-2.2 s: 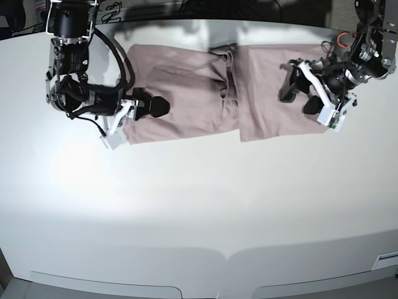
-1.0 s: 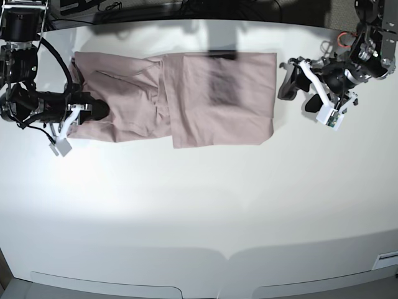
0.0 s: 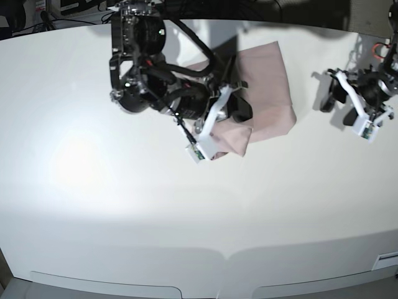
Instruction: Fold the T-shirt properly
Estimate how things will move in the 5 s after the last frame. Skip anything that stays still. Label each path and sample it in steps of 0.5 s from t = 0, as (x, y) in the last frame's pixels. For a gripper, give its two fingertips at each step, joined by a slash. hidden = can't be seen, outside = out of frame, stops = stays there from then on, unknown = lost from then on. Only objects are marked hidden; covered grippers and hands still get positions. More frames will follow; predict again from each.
dusty pink T-shirt: (239, 102) (254, 97) (265, 94) (276, 91) (282, 89) (282, 89) (282, 89) (282, 89) (282, 89) (282, 89) (286, 91)
robot's left gripper: (336, 117)/(317, 103) (361, 125)/(342, 114) (359, 124)/(340, 113) (355, 126)/(337, 116) (302, 104)/(302, 104) (231, 77)/(231, 77) (277, 73)/(277, 72) (279, 95)/(279, 95) (272, 107)/(271, 107) (259, 84)/(259, 84) (310, 85)/(309, 85)
robot's right gripper: (252, 125)/(250, 126) (294, 113)/(293, 114) (339, 99)/(331, 109) (329, 113)/(321, 125) (278, 154)/(278, 155) (261, 150)/(261, 151) (260, 149)/(260, 149) (270, 143)/(270, 143) (252, 151)/(252, 151) (239, 148)/(239, 149) (241, 148)/(240, 149)

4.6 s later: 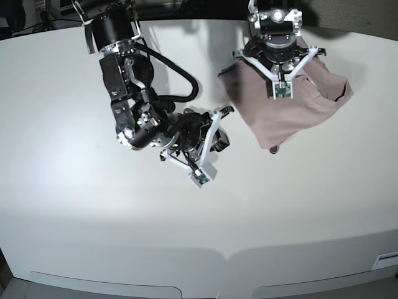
dusty pink T-shirt: (284, 89) (287, 92) (287, 92) (292, 91) (291, 93) (272, 101) (256, 88) (252, 86) stops
robot's left gripper: (272, 82)/(272, 82) (315, 84)/(314, 84) (293, 102)/(293, 102) (301, 61)/(300, 61) (327, 67)/(327, 67) (312, 107)/(312, 107) (285, 135)/(285, 135) (304, 155)/(303, 155) (344, 137)/(344, 137) (368, 65)/(368, 65) (350, 2)/(350, 2)
robot's right gripper: (238, 148)/(238, 149) (241, 149)/(240, 149) (264, 150)/(264, 150) (290, 156)/(290, 156) (280, 130)/(279, 130) (226, 116)/(226, 117) (223, 60)/(223, 60) (224, 64)/(223, 64) (162, 102)/(161, 102) (107, 69)/(107, 70) (89, 11)/(89, 11)

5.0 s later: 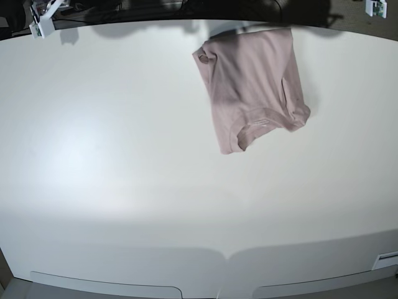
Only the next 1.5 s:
robot's left gripper: (350, 2)/(350, 2) outside outside (276, 1)/(276, 1)
robot's right gripper: (89, 11)/(89, 11) outside outside outside

